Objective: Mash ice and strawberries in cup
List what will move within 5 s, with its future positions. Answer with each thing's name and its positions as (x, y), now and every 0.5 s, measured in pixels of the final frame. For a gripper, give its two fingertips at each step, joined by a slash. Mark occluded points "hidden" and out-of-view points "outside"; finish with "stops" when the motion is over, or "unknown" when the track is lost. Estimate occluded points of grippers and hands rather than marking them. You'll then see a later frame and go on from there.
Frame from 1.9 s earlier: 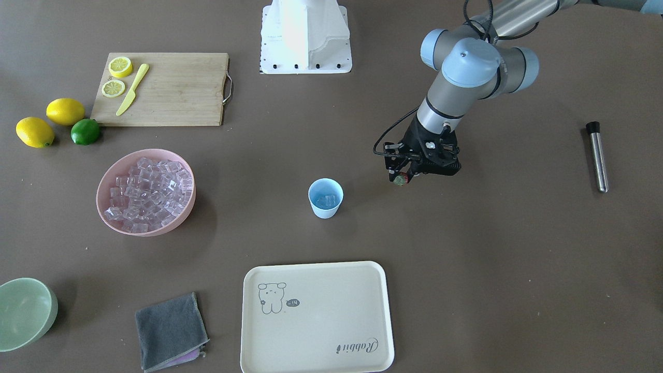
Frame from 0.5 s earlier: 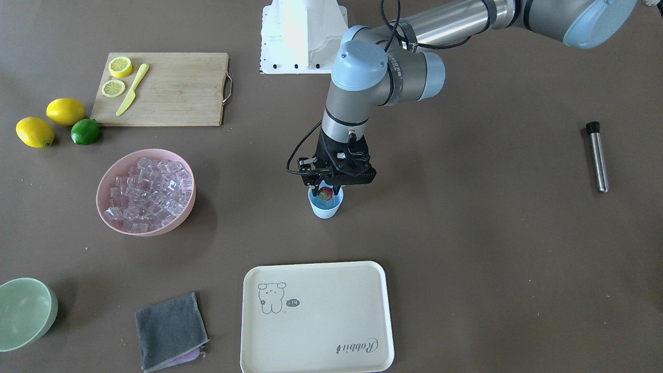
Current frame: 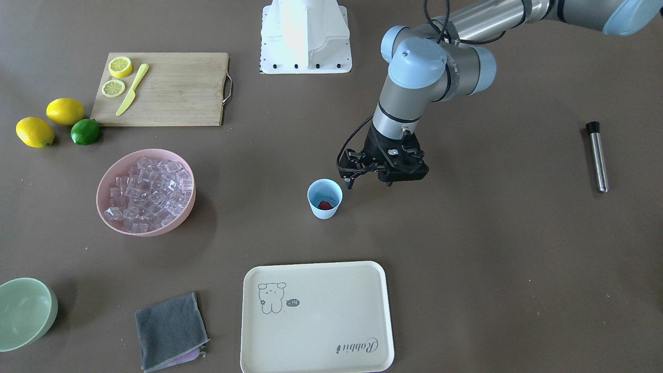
steel muddler with black tip: (598, 156) (598, 156) (598, 156) (598, 156) (598, 156) (597, 158) (594, 175) (576, 191) (505, 209) (434, 226) (370, 212)
robot's left gripper: (384, 184)/(347, 186) (500, 187)/(463, 186) (623, 189)/(585, 186) (639, 186)/(604, 182) (630, 184)/(597, 179) (613, 182)/(590, 177) (602, 184)/(592, 182) (601, 225)/(589, 221) (579, 273)/(564, 269) (465, 273)/(448, 270) (382, 216)/(367, 214)

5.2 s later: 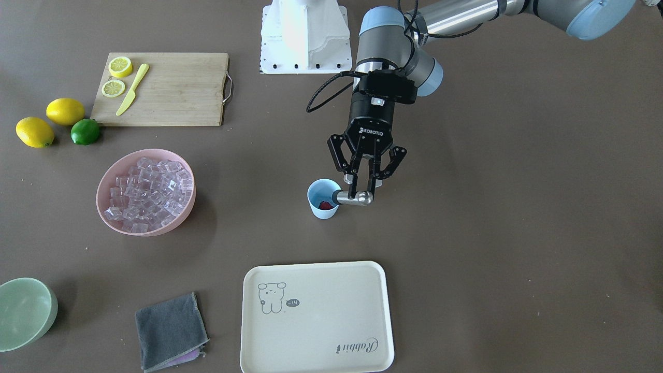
steel muddler with black tip: (352, 198) (343, 189) (339, 188) (337, 189) (335, 191) (333, 192) (331, 191) (344, 187) (412, 191) (480, 195) (526, 182)
robot's left gripper: (369, 203)/(354, 200) (354, 189)/(339, 187) (351, 190)/(337, 189) (352, 194)/(338, 193) (348, 191)/(334, 189) (348, 196)/(333, 194) (344, 196)/(331, 194) (342, 182)/(327, 179) (371, 202)/(357, 198) (487, 223)/(477, 223) (596, 206)/(586, 205)

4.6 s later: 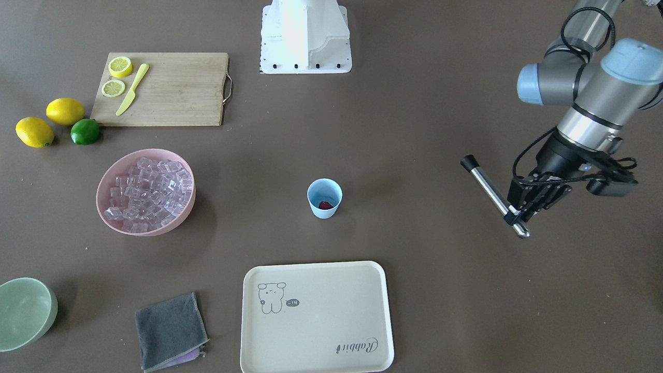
steel muddler with black tip: (495, 196) (536, 178) (576, 159) (603, 148) (596, 153) stops
robot's left gripper: (517, 222)/(508, 222) (606, 200)/(596, 199) (620, 173)/(610, 172) (624, 169)/(607, 168) (656, 182)/(623, 179) outside outside outside outside outside outside

